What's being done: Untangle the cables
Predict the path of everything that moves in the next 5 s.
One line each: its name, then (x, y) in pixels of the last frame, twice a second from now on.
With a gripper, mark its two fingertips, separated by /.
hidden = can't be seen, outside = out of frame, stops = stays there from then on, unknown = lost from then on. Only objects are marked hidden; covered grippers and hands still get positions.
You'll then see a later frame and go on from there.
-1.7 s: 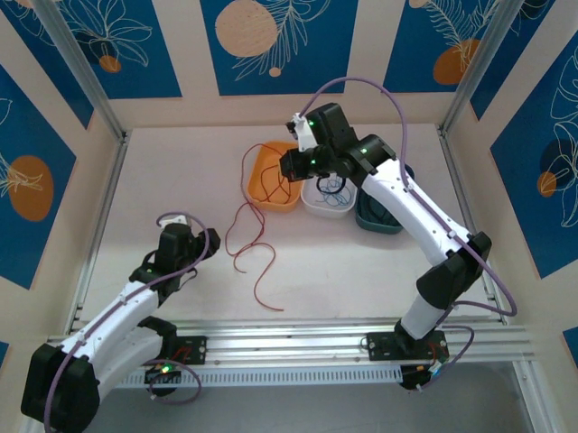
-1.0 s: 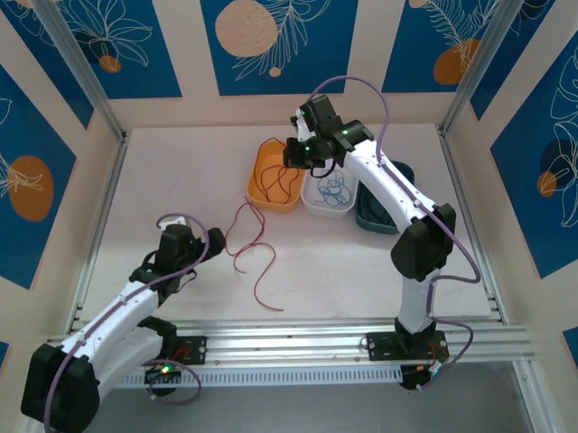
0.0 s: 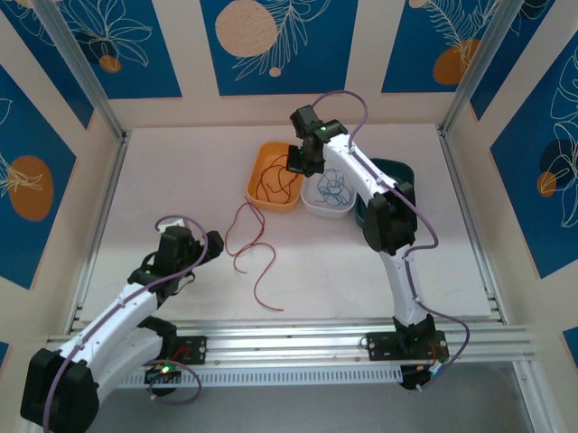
red cable: (258, 271) (258, 271) (258, 271) (258, 271) (258, 271) (258, 271) (258, 271) (261, 270) (271, 263) (280, 246) (279, 223)
robot's right gripper: (297, 171)/(297, 171) (292, 174)/(292, 174) (290, 173)/(297, 172) (291, 172)/(300, 171) (286, 217)/(296, 215) (273, 244)/(283, 241) (272, 253)/(281, 249) (272, 255)/(280, 252) (283, 250)/(283, 250) (297, 224)/(298, 224) (298, 206)/(298, 206)

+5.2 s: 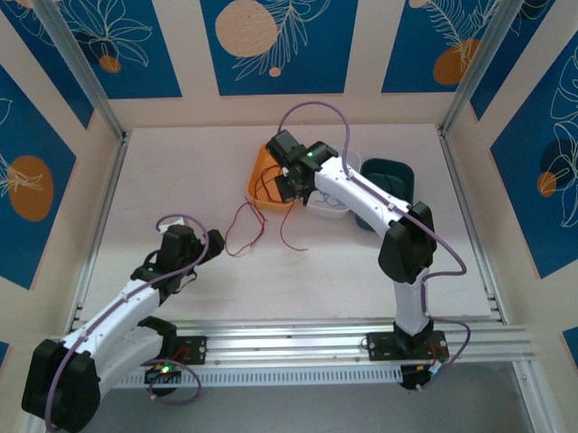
red cable: (278, 214) (268, 177) (267, 161) (275, 167) (277, 175) (278, 177) stops
robot's left gripper: (189, 252)/(215, 238) (189, 252)/(215, 238) (189, 252)/(215, 238) (187, 252)/(213, 238) (186, 253)/(213, 238) (187, 253)/(213, 238) (187, 253)/(213, 239) (187, 254)/(214, 240) (197, 252)/(220, 241) (223, 226)/(239, 223) (231, 228)/(237, 228)
robot's right gripper: (296, 190)/(296, 190) (281, 154)/(281, 154) (284, 137)/(284, 137) (290, 144)/(290, 144) (293, 154)/(293, 154) (295, 165)/(298, 163) (289, 163)/(297, 159) (285, 168)/(294, 165) (278, 218)/(289, 215) (282, 217)/(297, 214) (287, 215)/(302, 213)

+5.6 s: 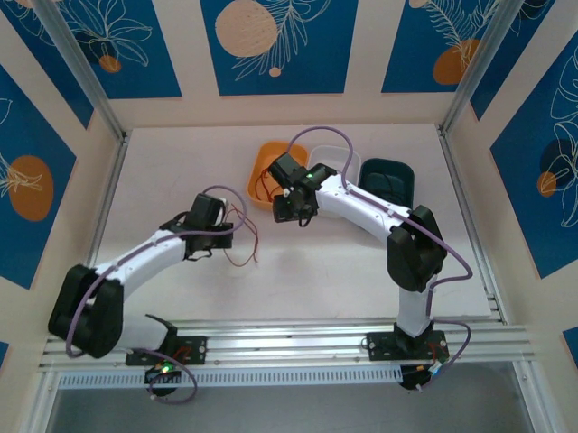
red cable: (241, 235) (247, 236) (253, 235) (257, 225) (240, 224) (242, 210) (257, 173) (268, 149) (272, 157) (275, 168) (278, 176)
robot's left gripper: (226, 236)/(226, 236) (231, 233)/(232, 233) (238, 232)/(239, 232) (238, 222)/(238, 222) (224, 215)/(224, 215) (220, 199)/(220, 199) (238, 155)/(238, 155) (257, 134)/(257, 134) (259, 140)/(259, 140) (264, 154)/(264, 154) (270, 160)/(270, 160)
robot's right gripper: (283, 216)/(297, 213) (266, 220)/(279, 218) (262, 229)/(275, 227) (270, 233)/(283, 232) (303, 235)/(312, 235) (300, 226)/(311, 226) (320, 199)/(340, 199) (334, 194)/(370, 196) (339, 193)/(375, 195) stops

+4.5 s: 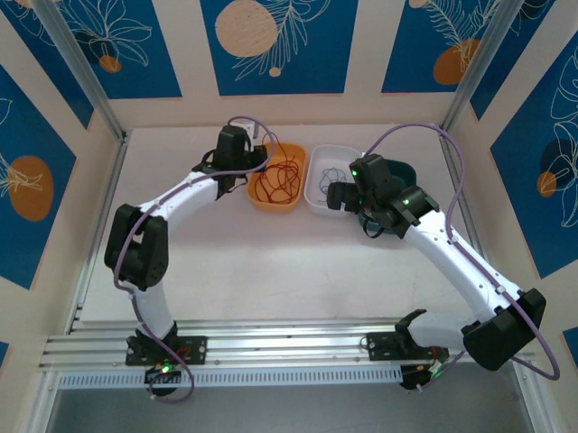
red cable: (275, 168) (278, 176) (279, 178) stops
robot's left gripper: (263, 153)/(264, 153) (270, 160)/(270, 160) (271, 165)/(271, 165) (263, 165)/(277, 168) (263, 161)/(280, 165) (253, 153)/(279, 157) (207, 170)/(240, 173) (163, 212)/(200, 211) (152, 232)/(187, 229) (156, 227)/(190, 225) (165, 217)/(198, 217)
robot's right gripper: (338, 194)/(374, 196) (338, 196)/(374, 198) (336, 198)/(371, 200) (336, 198)/(371, 200) (335, 198)/(370, 200) (337, 197)/(372, 200) (356, 200)/(392, 205) (371, 211)/(405, 219) (373, 220)/(406, 225) (376, 197)/(407, 200) (379, 188)/(410, 190)

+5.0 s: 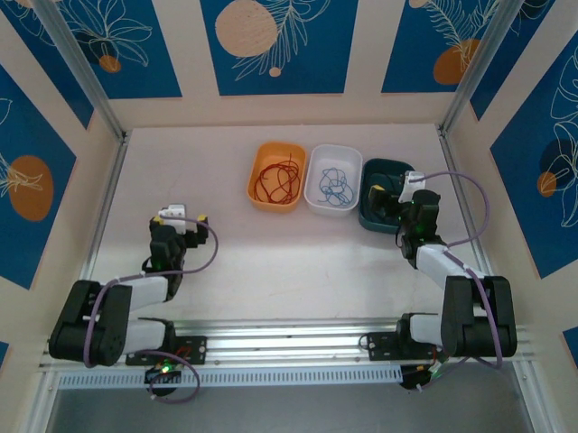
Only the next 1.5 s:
robot's left gripper: (165, 217)/(198, 217) (166, 214)/(198, 214) (177, 200)/(207, 204) (177, 204)/(207, 208)
robot's right gripper: (379, 188)/(410, 190) (378, 196)/(409, 197) (367, 202)/(396, 202) (362, 202)/(389, 199)

